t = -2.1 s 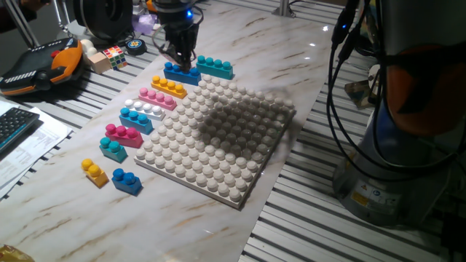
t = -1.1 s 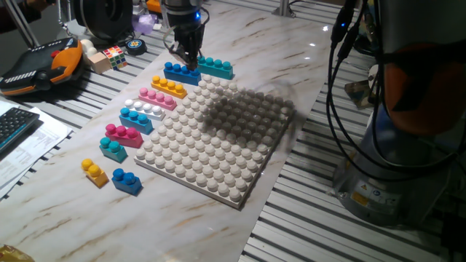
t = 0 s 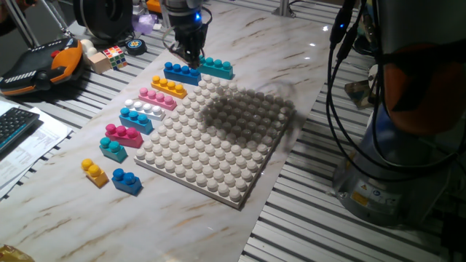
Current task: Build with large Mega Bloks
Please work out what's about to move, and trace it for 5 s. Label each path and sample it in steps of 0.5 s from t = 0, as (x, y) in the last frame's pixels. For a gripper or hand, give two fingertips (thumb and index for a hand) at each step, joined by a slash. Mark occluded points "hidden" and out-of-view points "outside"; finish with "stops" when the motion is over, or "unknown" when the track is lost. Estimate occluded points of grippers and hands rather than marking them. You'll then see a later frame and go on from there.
robot gripper: (194, 68)/(197, 63) (202, 62)/(204, 57) (210, 61)/(213, 56) (214, 59)/(217, 54) (216, 60)/(219, 55) (213, 63)/(219, 57) (214, 63)/(220, 57) (215, 66)/(221, 60) (216, 70)/(221, 63) stops

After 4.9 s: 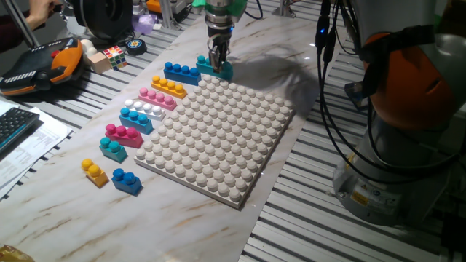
teal four-stud block: (215, 68) (214, 68) (214, 68) (213, 68) (213, 68) (213, 66) (214, 62) (217, 66) (219, 72) (220, 75) (219, 77)
robot gripper: (217, 72)/(221, 65) (218, 73)/(220, 66) (217, 72)/(220, 66) (216, 72)/(219, 66) (216, 72)/(219, 66) (216, 69)/(219, 63) (218, 64)/(221, 59) (222, 69)/(224, 63) (224, 75)/(226, 69) (225, 78)/(227, 72) (225, 80)/(227, 74)

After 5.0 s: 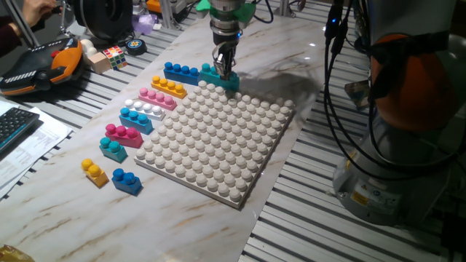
robot gripper: (225, 80)/(227, 74) (225, 82)/(227, 76) (225, 83)/(227, 77) (225, 83)/(227, 77) (220, 82)/(227, 74) (209, 76)/(215, 67) (199, 72)/(205, 64) (194, 72)/(200, 64) (193, 72)/(199, 64) (188, 73)/(194, 65) (185, 74)/(191, 66)
human hand: (55, 12)/(61, 8) (55, 12)/(62, 9) (55, 12)/(62, 9) (55, 12)/(62, 9) (54, 11)/(61, 7) (50, 7)/(56, 3) (47, 5)/(53, 1) stops

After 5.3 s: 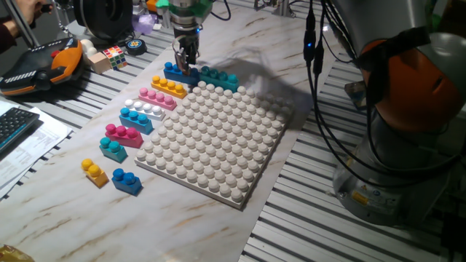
dark blue four-stud block: (182, 74) (182, 74) (181, 74) (181, 73) (178, 69) (182, 68) (188, 70) (191, 71) (191, 71) (198, 77) (205, 82)
robot gripper: (184, 75)/(189, 68) (184, 76)/(188, 69) (184, 76)/(187, 70) (183, 75)/(186, 70) (180, 70)/(183, 64) (184, 69)/(187, 63) (191, 72)/(194, 66) (193, 74)/(196, 68) (194, 74)/(197, 68) (201, 79)/(204, 73) (208, 84)/(211, 78)
human hand: (45, 8)/(51, 4) (45, 9)/(50, 5) (44, 9)/(50, 6) (43, 8)/(49, 5) (36, 5)/(42, 2) (34, 4)/(40, 1) (38, 5)/(43, 1) (40, 5)/(46, 1) (41, 5)/(46, 1) (44, 7)/(50, 3) (46, 9)/(52, 5)

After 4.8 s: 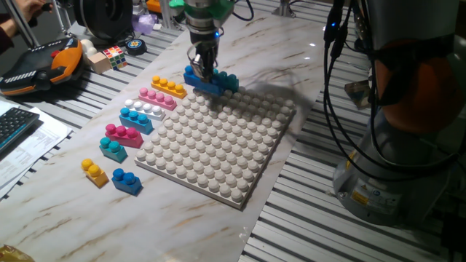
dark blue four-stud block: (203, 81) (207, 84) (210, 87) (210, 89) stops
robot gripper: (207, 82)/(210, 76) (210, 86)/(213, 81) (213, 89)/(216, 83) (213, 91)/(216, 86) (213, 94)/(216, 88) (213, 95)/(216, 89) (213, 95)/(216, 89) (210, 96)/(217, 88) (202, 86)/(208, 78) (192, 82)/(198, 74) (185, 82)/(191, 74)

